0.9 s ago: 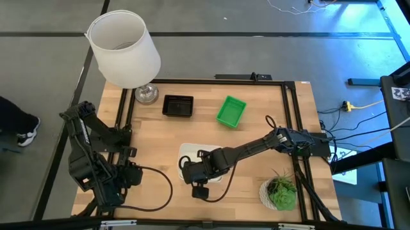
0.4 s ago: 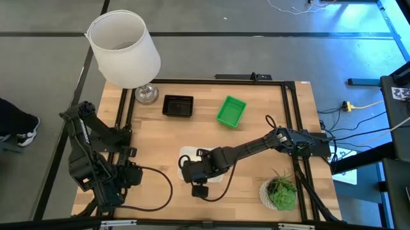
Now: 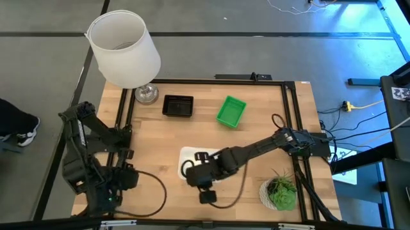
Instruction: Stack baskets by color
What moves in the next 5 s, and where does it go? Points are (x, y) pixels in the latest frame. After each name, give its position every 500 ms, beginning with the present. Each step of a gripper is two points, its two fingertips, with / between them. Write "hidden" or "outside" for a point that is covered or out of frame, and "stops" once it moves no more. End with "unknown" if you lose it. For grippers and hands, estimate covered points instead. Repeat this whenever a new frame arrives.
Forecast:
robot's left gripper: (137, 174)/(136, 179) (130, 171)/(129, 175) (133, 195)/(130, 199) (152, 177)/(149, 180) (150, 166)/(147, 169) (151, 162)/(148, 165) (145, 153)/(143, 156) (139, 146)/(137, 149) (146, 148)/(144, 151) (152, 150)/(151, 153) (158, 150)/(157, 153)
robot's right gripper: (195, 183)/(195, 180) (207, 176)/(207, 173) (217, 175)/(216, 172) (238, 168)/(238, 165) (261, 150)/(262, 147) (261, 152)/(260, 149) (267, 148)/(265, 145) (268, 145)/(267, 142) (270, 144)/(269, 142) (263, 148)/(262, 145) (260, 147)/(260, 145)

